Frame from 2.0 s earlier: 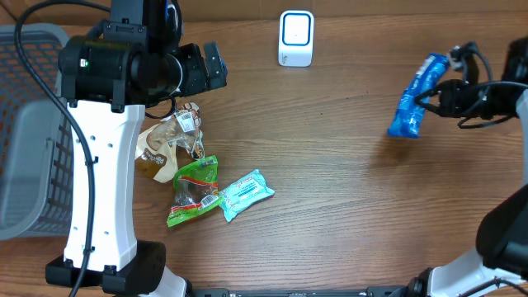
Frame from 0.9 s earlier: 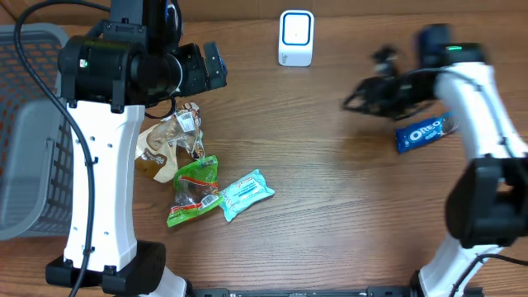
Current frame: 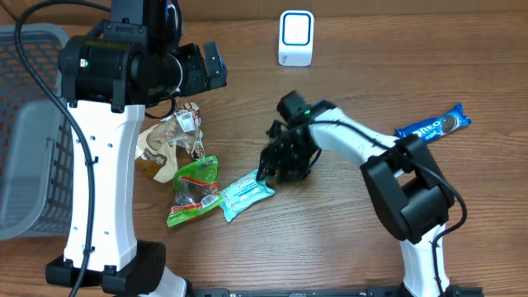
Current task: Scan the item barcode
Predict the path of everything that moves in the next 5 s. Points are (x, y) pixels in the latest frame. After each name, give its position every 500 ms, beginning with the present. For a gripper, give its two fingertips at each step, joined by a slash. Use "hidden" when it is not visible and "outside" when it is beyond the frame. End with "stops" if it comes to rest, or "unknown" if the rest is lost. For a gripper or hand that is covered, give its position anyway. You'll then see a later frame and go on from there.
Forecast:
teal wipes packet: (245, 195) (245, 195) (302, 163) (318, 154) (319, 154) (320, 155) (319, 156) (310, 162) (302, 164) (300, 154) (290, 157)
robot's right gripper: (258, 182)/(276, 184) (265, 195)/(266, 195) (319, 160)/(329, 158) (322, 130)/(338, 132) (303, 153)/(323, 148) (316, 159)/(319, 158) (315, 160)/(315, 160) (298, 161)/(298, 161) (276, 178)/(309, 158) (304, 166)/(310, 162) (305, 166)/(308, 164)

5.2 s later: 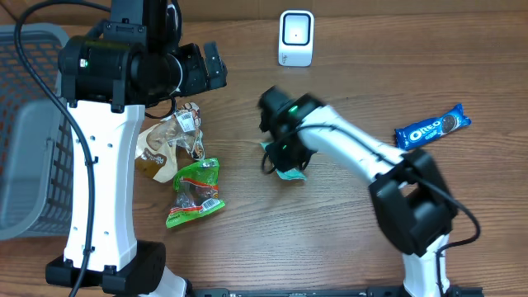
teal wipes packet: (285, 159) (285, 147) (292, 152) (299, 156) (299, 156) (299, 156) (305, 147) (314, 123) (329, 92) (343, 90) (327, 133)
robot's right gripper: (283, 166)/(286, 164) (286, 155)/(288, 155) (293, 162)/(297, 164) (317, 153)/(339, 158) (306, 128)/(337, 121) (292, 136)/(316, 127) (304, 147)/(304, 147) (314, 103)/(314, 103) (335, 71)/(336, 72) (359, 64)/(359, 64) (337, 143)/(337, 143)

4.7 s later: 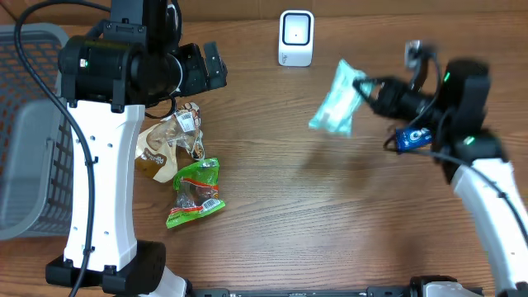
teal wipes packet: (339, 98) (318, 156) (323, 151) (324, 152) (324, 152) (322, 154) (316, 159) (312, 161) (317, 151) (322, 141) (323, 137)
robot's right gripper: (355, 89)/(355, 89) (333, 142)/(333, 142) (328, 129)/(345, 145) (343, 94)/(378, 99) (327, 125)/(354, 117) (330, 147)/(341, 144) (327, 153)/(346, 157) (315, 159)/(331, 168) (319, 158)/(319, 158) (339, 133)/(339, 133) (330, 132)/(330, 132)

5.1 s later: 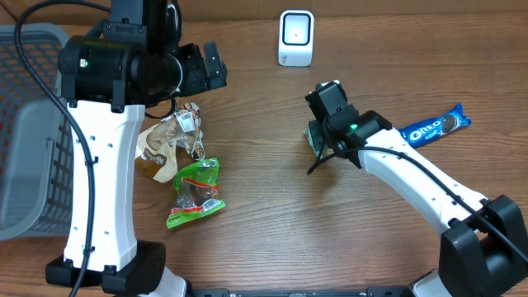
teal wipes packet: (323, 136) hidden (318, 26) (318, 84) (320, 130) (329, 130) (329, 127) (327, 108) (325, 92) hidden (307, 10)
robot's right gripper: (330, 124)/(330, 124) (318, 68)/(318, 68) (321, 28)/(321, 28) (306, 97)/(306, 97) (316, 108)/(340, 111) (327, 110)/(359, 107) (328, 127)/(352, 130) (336, 130)/(336, 130) (336, 61)/(337, 61) (310, 3)/(310, 2) (307, 11)/(307, 10)

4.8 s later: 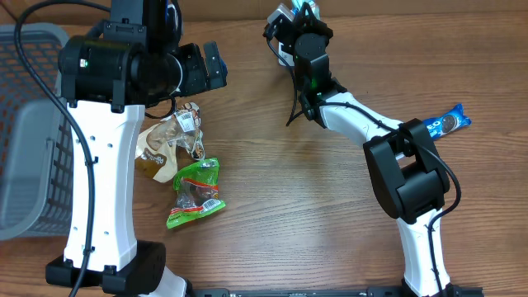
teal wipes packet: (305, 12) (310, 8) (307, 14) (297, 20) (290, 16) (272, 25) (316, 46) (397, 73) (418, 99) (411, 110) (412, 110)
robot's right gripper: (306, 9)/(307, 8) (304, 13)/(305, 13) outside (309, 16)/(309, 16) (305, 13)/(305, 12) (299, 12)/(299, 12) (280, 55)/(280, 55) (435, 63)/(436, 63) (428, 103)/(432, 107) (414, 84)/(429, 96) (282, 131)/(300, 137)

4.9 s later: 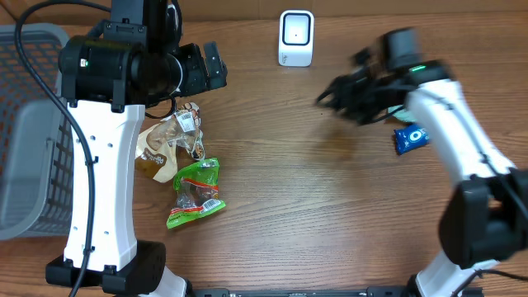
robot's right gripper: (316, 104)/(333, 111) (219, 184)/(242, 187) (209, 200)/(223, 201) (215, 204)/(215, 204) (219, 184)/(237, 187) (198, 168)/(222, 169) (217, 169)/(219, 169) (211, 178)/(233, 181) (198, 209)/(226, 211) (209, 206)/(209, 206) (204, 173)/(227, 175)

